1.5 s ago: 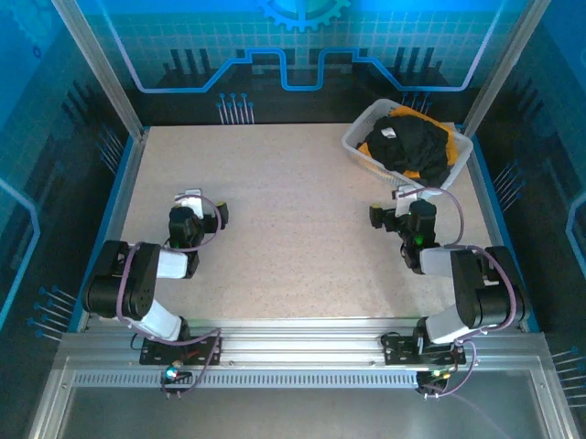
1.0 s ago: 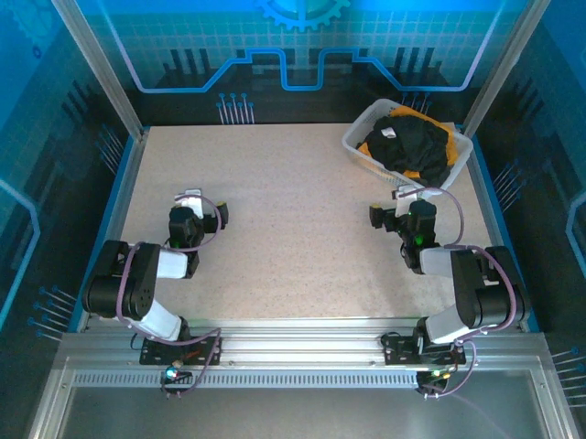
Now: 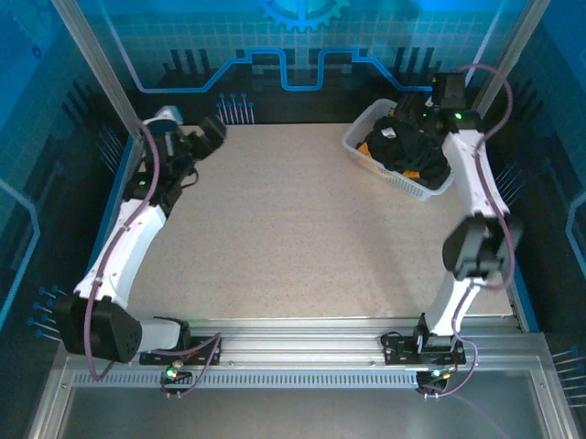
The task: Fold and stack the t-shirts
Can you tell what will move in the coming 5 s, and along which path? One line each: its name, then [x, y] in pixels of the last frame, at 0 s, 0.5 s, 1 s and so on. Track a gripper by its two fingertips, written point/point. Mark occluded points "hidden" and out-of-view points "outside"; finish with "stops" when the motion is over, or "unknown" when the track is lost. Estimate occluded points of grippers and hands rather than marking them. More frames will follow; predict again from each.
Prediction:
black t-shirt: [408, 146] [411, 121] [414, 95] [302, 160] [247, 220] [247, 220] [247, 220] [247, 220] [247, 220] [247, 220] [267, 218]
white plastic basket: [407, 150] [407, 150] [407, 150] [407, 150] [407, 150] [420, 150] [433, 151] [439, 151] stops
orange t-shirt: [410, 145] [410, 145] [410, 145] [410, 145] [410, 145] [423, 145] [436, 145] [441, 145] stops
robot's left gripper: [192, 143]/[217, 124] [241, 174]/[255, 166] [242, 177]/[253, 170] [205, 178]/[221, 168] [202, 215]/[221, 204] [218, 234]/[234, 222] [206, 243]/[222, 228] [225, 239]/[242, 222] [242, 219]/[243, 219] [223, 228]/[237, 216] [216, 236]/[229, 220]
robot's right gripper: [403, 110]/[427, 123] [405, 139]/[406, 139] [423, 53]/[425, 54] [271, 120]/[283, 118] [292, 214]/[312, 213] [314, 166]/[328, 171] [357, 156]/[366, 163] [371, 141]/[384, 153] [323, 233]/[341, 241] [334, 238]/[334, 238] [372, 219]/[372, 219]

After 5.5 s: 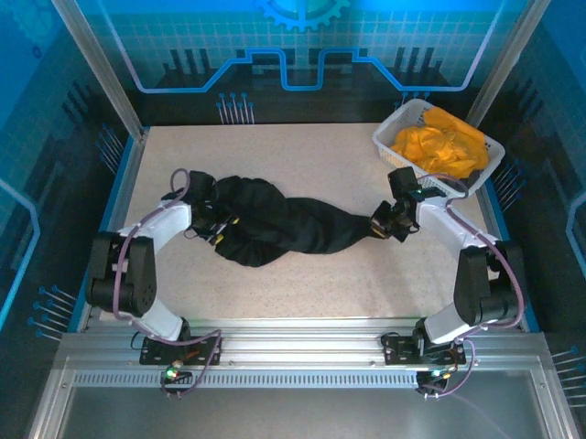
black t-shirt: [278, 220] [279, 222] [279, 226] [278, 226] [279, 224] [280, 220] [281, 217] [282, 216] [282, 216] [285, 217] [291, 224]
robot's left gripper: [222, 236]/[234, 223] [218, 247]/[218, 246] [206, 264]/[222, 249] [223, 266]/[224, 265] [226, 247]/[226, 247] [214, 245]/[214, 245] [207, 245]/[208, 245] [206, 248]/[207, 247] [208, 245]/[208, 245] [189, 210]/[189, 209] [191, 226]/[191, 226]
robot's right gripper: [377, 230]/[378, 230] [380, 228]/[380, 229] [377, 224]/[388, 232] [350, 236]/[362, 244] [346, 237]/[347, 237] [359, 168]/[359, 169] [344, 167]/[356, 176] [343, 199]/[354, 210] [336, 206]/[337, 206] [378, 223]/[379, 223] [388, 226]/[403, 236]

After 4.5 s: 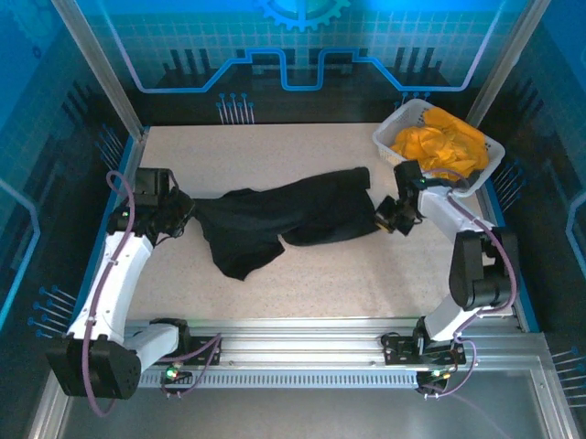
black t-shirt: [286, 217] [291, 224] [296, 232] [290, 221] [280, 206] [275, 197] [277, 197] [278, 197] [279, 197] [280, 198] [275, 201]
robot's left gripper: [188, 210]/[189, 209] [191, 226]/[191, 225] [197, 223]/[197, 222] [196, 205]/[197, 205] [185, 167]/[185, 166] [149, 116]/[149, 115] [185, 147]/[188, 129] [176, 213]/[183, 200] [174, 227]/[182, 213] [187, 219]/[187, 219] [164, 219]/[164, 219]
robot's right gripper: [380, 226]/[381, 226] [386, 221]/[402, 232] [358, 203]/[370, 211] [365, 197]/[366, 198] [386, 176]/[386, 176] [424, 129]/[425, 129] [364, 110]/[375, 119] [355, 197]/[366, 204] [363, 227]/[376, 235] [374, 244]/[386, 254] [373, 232]/[382, 241]

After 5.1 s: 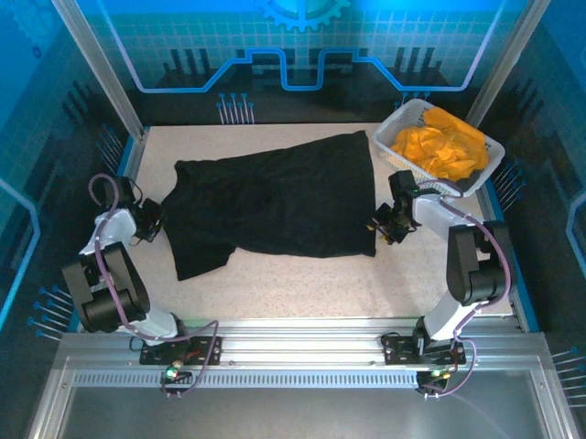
black t-shirt: [274, 201] [273, 200] [273, 199] [274, 203] [276, 211] [277, 212] [277, 204] [279, 169] [271, 156] [264, 150] [255, 105]
robot's left gripper: [163, 221]/[163, 220] [162, 223]/[162, 223] [162, 223]/[163, 223] [163, 224]/[163, 224] [163, 226]/[163, 226] [164, 226]/[164, 226] [171, 220]/[171, 220] [163, 132]/[163, 132] [83, 72]/[83, 72] [130, 80]/[130, 80] [85, 8]/[85, 7]
robot's right gripper: [371, 228]/[381, 237] [367, 243]/[373, 249] [376, 237]/[377, 237] [380, 242]/[381, 242] [384, 243]/[396, 252] [368, 256]/[374, 269] [371, 255]/[371, 255] [390, 120]/[391, 120] [453, 73]/[453, 73] [393, 54]/[393, 55] [394, 30]/[394, 31]

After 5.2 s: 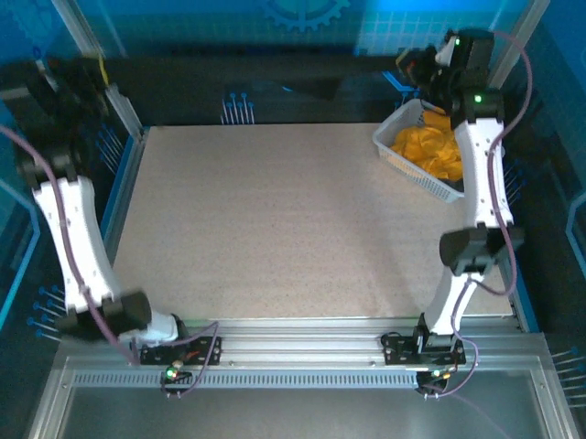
black t-shirt: [252, 80] [260, 124] [269, 167] [272, 185] [270, 189] [269, 193] [268, 195] [267, 197] [273, 217] [273, 207] [274, 197]
robot's left gripper: [97, 58]/[97, 58] [184, 240]/[187, 221] [205, 284]/[212, 268] [224, 288]/[225, 287] [212, 283]/[212, 283] [203, 292]/[203, 292] [203, 290]/[203, 290] [200, 291]/[200, 290] [195, 297]/[196, 297] [202, 230]/[202, 230] [185, 209]/[185, 209]
robot's right gripper: [398, 62]/[399, 63] [380, 202]/[392, 214] [379, 227]/[391, 236] [385, 224]/[397, 233] [387, 228]/[396, 236] [386, 225]/[394, 232] [385, 233]/[391, 239] [386, 235]/[387, 235] [395, 263]/[396, 264] [391, 233]/[391, 234] [387, 214]/[388, 215]

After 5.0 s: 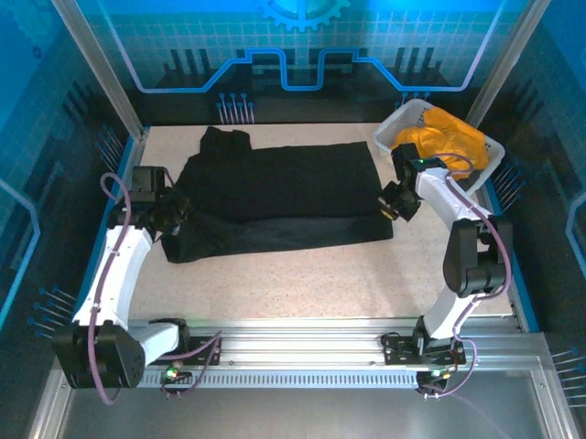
black t-shirt: [274, 197] [273, 194] [273, 193] [273, 193] [273, 193] [273, 193] [272, 193] [272, 193] [272, 193] [273, 197] [280, 224]
robot's left gripper: [185, 209]/[185, 209] [182, 199]/[182, 199] [186, 186]/[192, 178] [172, 233]/[183, 216] [172, 249]/[174, 227] [174, 247]/[172, 236] [162, 232]/[162, 232] [158, 229]/[160, 219] [190, 237]/[190, 237] [190, 239]/[191, 239] [191, 269]/[194, 261]
robot's right gripper: [387, 214]/[388, 214] [385, 207]/[386, 208] [377, 200]/[384, 205] [373, 206]/[381, 211] [367, 220]/[374, 224] [368, 224]/[375, 227] [371, 228]/[377, 231] [373, 226]/[380, 229] [365, 221]/[372, 223] [367, 229]/[375, 232] [384, 258]/[397, 264]

